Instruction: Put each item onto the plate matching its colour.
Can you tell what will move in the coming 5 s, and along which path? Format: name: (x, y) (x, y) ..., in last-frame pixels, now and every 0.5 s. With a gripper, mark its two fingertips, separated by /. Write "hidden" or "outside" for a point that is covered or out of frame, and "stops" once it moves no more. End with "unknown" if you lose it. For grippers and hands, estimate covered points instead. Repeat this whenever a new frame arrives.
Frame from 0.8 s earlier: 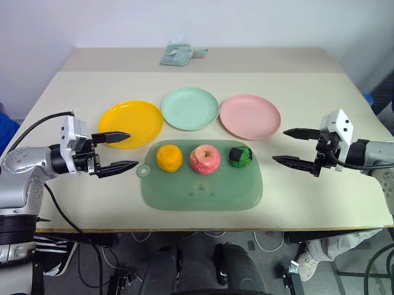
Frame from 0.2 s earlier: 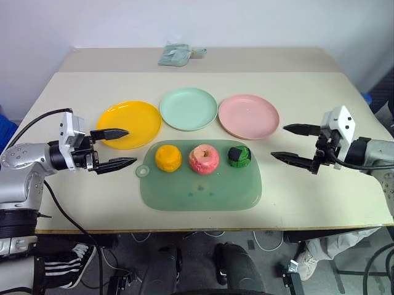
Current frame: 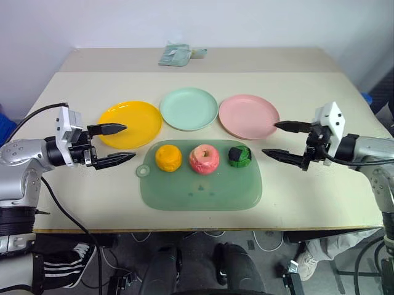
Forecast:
yellow-orange fruit: (169, 158) (169, 158) (169, 158) (170, 159) (157, 129) (140, 114) (131, 122) stops
left gripper: (127, 127)/(136, 154) (124, 130)/(134, 157) (147, 135)/(154, 159) (161, 144)/(167, 164) (148, 120)/(158, 135) (130, 107)/(146, 118) (128, 104)/(146, 116) (141, 113)/(153, 132) (147, 134)/(152, 160) (144, 138)/(148, 165) (141, 140)/(146, 167)
right gripper: (273, 125)/(261, 150) (255, 125)/(247, 153) (250, 130)/(245, 161) (247, 131)/(242, 163) (249, 120)/(241, 151) (251, 108)/(239, 137) (252, 103)/(239, 131) (244, 108)/(231, 137) (219, 124)/(207, 151) (205, 136)/(196, 161) (202, 144)/(196, 168)

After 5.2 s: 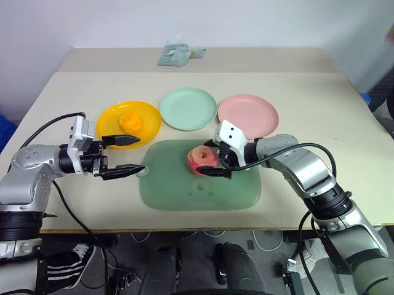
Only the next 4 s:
pink apple: (203, 160) (208, 135) (250, 108) (242, 113) stops
green and black toy vegetable: (239, 156) (239, 156) (239, 156) (239, 156) (239, 156) (238, 155) (222, 142) (201, 126) (188, 117)
left gripper: (140, 140)/(145, 167) (142, 127)/(150, 153) (138, 110)/(151, 133) (142, 116)/(153, 140) (147, 132)/(155, 158) (147, 132)/(154, 159) (140, 126)/(150, 150) (131, 119)/(146, 140) (126, 114)/(143, 134)
right gripper: (202, 145)/(196, 169) (211, 121)/(201, 140) (250, 98)/(242, 111) (241, 74)/(222, 95) (235, 138)/(227, 163) (238, 145)/(234, 165) (222, 133)/(216, 150) (201, 117)/(193, 132) (189, 108)/(180, 121)

